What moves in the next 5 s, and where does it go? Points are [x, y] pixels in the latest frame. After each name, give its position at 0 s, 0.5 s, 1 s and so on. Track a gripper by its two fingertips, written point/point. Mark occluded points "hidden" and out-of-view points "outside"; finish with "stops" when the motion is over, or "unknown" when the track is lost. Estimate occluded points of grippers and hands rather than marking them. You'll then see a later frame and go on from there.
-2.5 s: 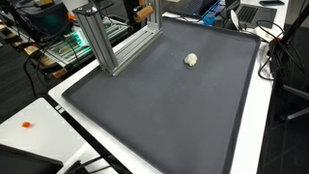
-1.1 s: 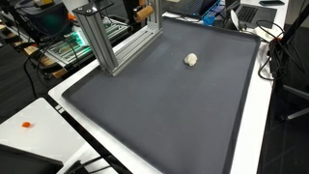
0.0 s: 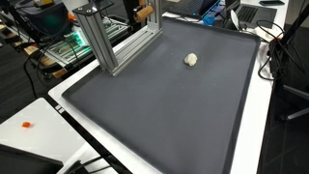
wooden roller: [143, 9] [143, 9] [143, 9] [143, 9] [143, 9] [144, 7] [153, 3] [169, 1] [185, 13] [190, 30] [192, 39]
gripper: outside outside outside outside outside outside outside outside outside [186, 10]/[194, 5] [188, 16]/[196, 11]

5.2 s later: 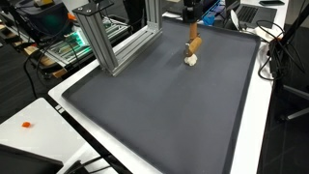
wooden roller: [193, 41] [192, 44] [190, 46] [189, 48] [192, 49] [195, 50] [199, 51] [197, 51] [192, 50] [189, 50] [186, 51]
gripper: [189, 19]/[197, 14] [188, 22]/[196, 17] [186, 26]/[194, 21] [185, 29]/[193, 24] [188, 30]/[195, 24] [191, 31]/[198, 26] [194, 33]/[202, 27] [192, 32]/[200, 27] [189, 32]/[196, 26] [186, 32]/[194, 27] [184, 33]/[191, 28]

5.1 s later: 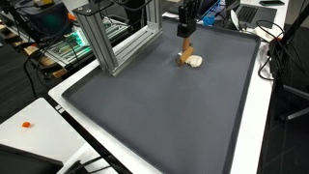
wooden roller: [185, 51] [192, 50] [193, 51] [198, 49] [206, 48] [207, 48] [205, 44] [197, 45] [197, 48] [200, 51] [201, 52]
gripper: [183, 33]/[190, 28] [189, 32]/[195, 26] [193, 32]/[195, 26] [199, 31]/[199, 25] [206, 30]/[205, 24] [207, 30]/[207, 24] [202, 27]/[207, 22] [193, 27]/[203, 22] [191, 29]/[203, 25] [193, 31]/[206, 28] [194, 33]/[208, 29]

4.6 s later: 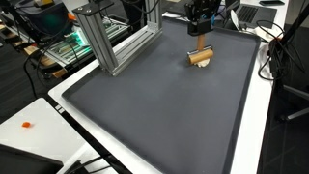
wooden roller: [200, 51] [201, 53] [199, 50] [196, 48] [195, 48] [199, 50] [202, 53] [203, 54] [201, 52] [198, 49] [194, 46]

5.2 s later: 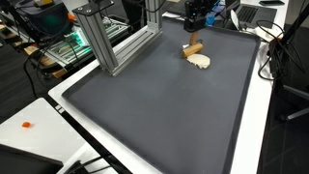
wooden roller: [193, 46] [189, 33] [185, 17] [175, 8] [163, 6] [157, 4] [152, 4] [148, 5] [145, 7] stops

